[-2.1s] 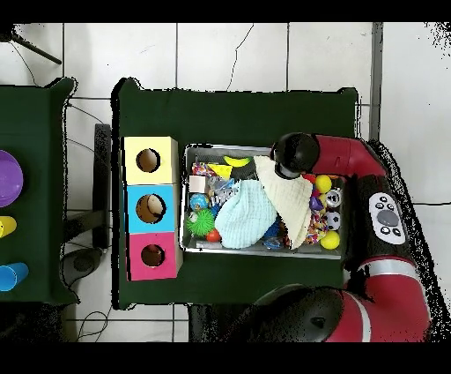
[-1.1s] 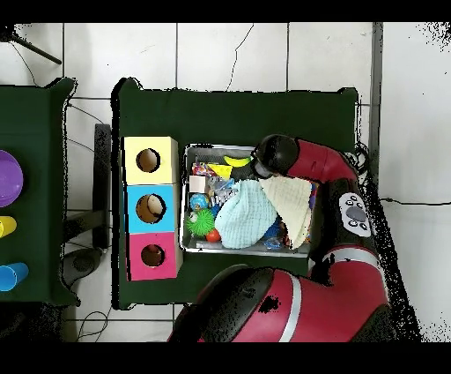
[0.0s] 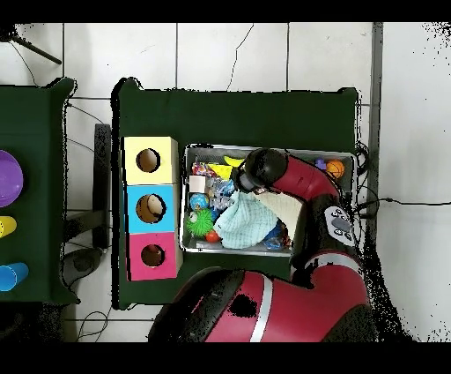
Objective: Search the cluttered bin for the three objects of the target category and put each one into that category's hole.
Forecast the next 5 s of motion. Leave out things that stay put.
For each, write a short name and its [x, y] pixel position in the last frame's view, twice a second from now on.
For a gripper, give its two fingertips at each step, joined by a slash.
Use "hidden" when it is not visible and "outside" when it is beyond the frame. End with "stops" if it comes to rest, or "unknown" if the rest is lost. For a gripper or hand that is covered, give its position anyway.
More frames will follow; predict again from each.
gripper: [251, 180]/[251, 180] [261, 180]/[261, 180] [260, 177]/[268, 188] [259, 182]/[267, 193] [253, 191]/[261, 201] [253, 191]/[261, 202] [260, 181]/[268, 192] [271, 169]/[279, 180] stops

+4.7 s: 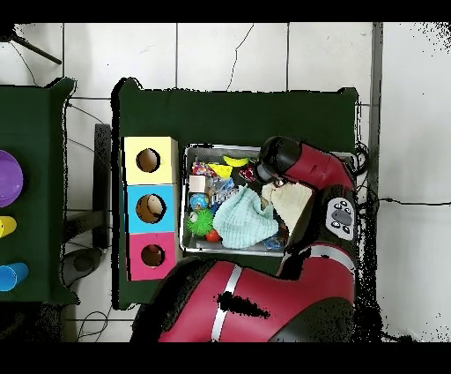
gripper: [271, 169]/[279, 179] [271, 164]/[279, 175] [269, 149]/[278, 160] [275, 143]/[283, 154] [273, 148]/[281, 158] [270, 148]/[278, 158] [271, 143]/[280, 153] [271, 147]/[280, 158] [273, 151]/[282, 161] stops

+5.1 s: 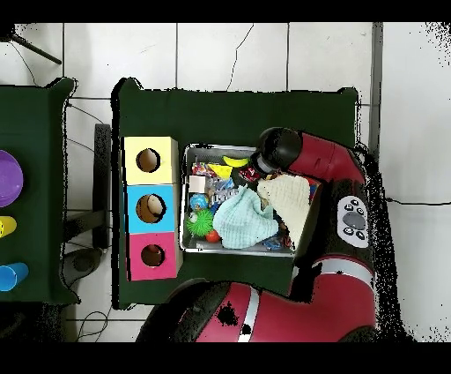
cream cloth: [288, 202] [288, 202] [289, 204] [290, 206] [290, 207] [288, 209] [285, 210] [283, 210] [283, 211] [280, 213] [278, 214]
toy hamburger: [275, 176] hidden hidden hidden hidden hidden hidden hidden hidden [264, 174] [267, 172]
gripper: [273, 152]/[282, 162] [270, 155]/[279, 166] [275, 155]/[284, 164] [277, 162]/[287, 171] [276, 166]/[285, 175] [267, 172]/[277, 181] [259, 171]/[268, 180] [260, 174]/[268, 185] [265, 187]/[270, 199] [244, 199]/[247, 213] [236, 204]/[239, 217]

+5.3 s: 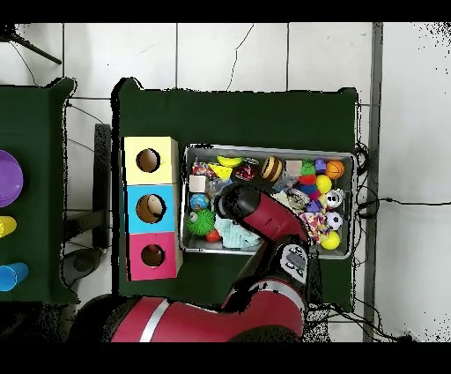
cream cloth: [278, 215] [279, 213] [280, 211] [280, 211] [280, 211] [280, 211] [281, 210] [285, 211] [290, 213] stops
light blue cloth: [242, 224] [246, 220] [247, 215] [247, 215] [247, 215] [247, 215] [246, 213] [248, 212] stops
gripper: [242, 201]/[244, 214] [249, 189]/[252, 201] [256, 182]/[259, 195] [255, 182]/[258, 194] [255, 182]/[257, 194] [253, 180]/[256, 193] [255, 175]/[258, 188] [277, 177]/[280, 190] [302, 181]/[305, 194] [300, 179]/[304, 193] [290, 176]/[295, 190]

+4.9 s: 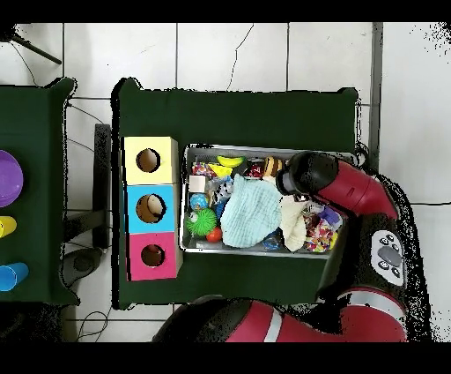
gripper: [297, 179]/[301, 192] [280, 172]/[285, 186] [281, 167]/[286, 181] [304, 173]/[309, 187] [291, 175]/[296, 189] [276, 170]/[281, 183] [272, 183]/[277, 196] [270, 192]/[275, 205] [272, 200]/[277, 212] [282, 202]/[286, 215] [284, 196]/[288, 208]

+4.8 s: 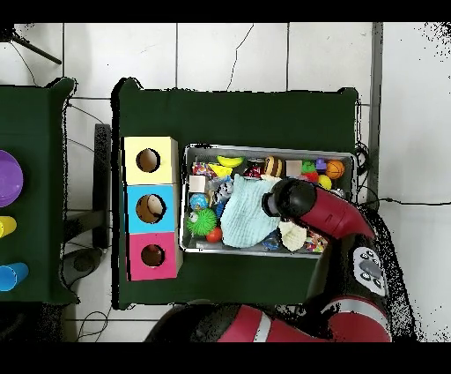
cream cloth: [289, 214] [287, 215] [286, 214] [286, 214] [286, 213] [286, 212] [284, 206] [278, 193] [279, 180] [278, 176] [273, 173]
gripper: [285, 199]/[289, 211] [280, 194]/[284, 206] [278, 191]/[283, 203] [278, 191]/[283, 203] [282, 190]/[286, 200] [287, 196]/[287, 196] [281, 195]/[281, 195] [269, 188]/[269, 188] [283, 175]/[283, 175] [282, 165]/[282, 165] [264, 155]/[264, 155]

